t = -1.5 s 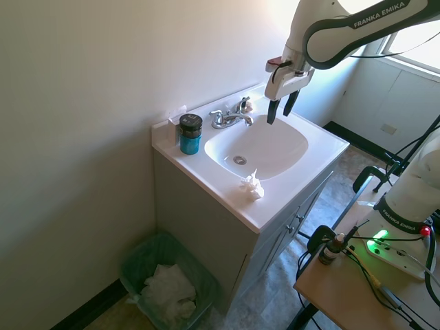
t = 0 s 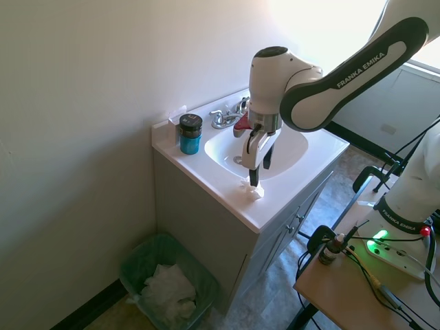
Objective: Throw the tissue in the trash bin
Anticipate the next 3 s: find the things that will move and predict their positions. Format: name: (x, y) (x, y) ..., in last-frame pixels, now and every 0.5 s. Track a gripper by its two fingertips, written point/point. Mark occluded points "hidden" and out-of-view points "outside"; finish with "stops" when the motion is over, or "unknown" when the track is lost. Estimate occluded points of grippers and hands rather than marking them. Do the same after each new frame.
crumpled white tissue: (252, 187) (252, 187) (252, 187) (251, 184) (234, 180) (198, 199) (181, 240)
gripper: (265, 168)/(255, 184) (262, 176)/(251, 192) (260, 179)/(252, 191) (256, 181)/(253, 186) (241, 171)/(241, 172) (194, 192)/(194, 192) (178, 210)/(178, 211)

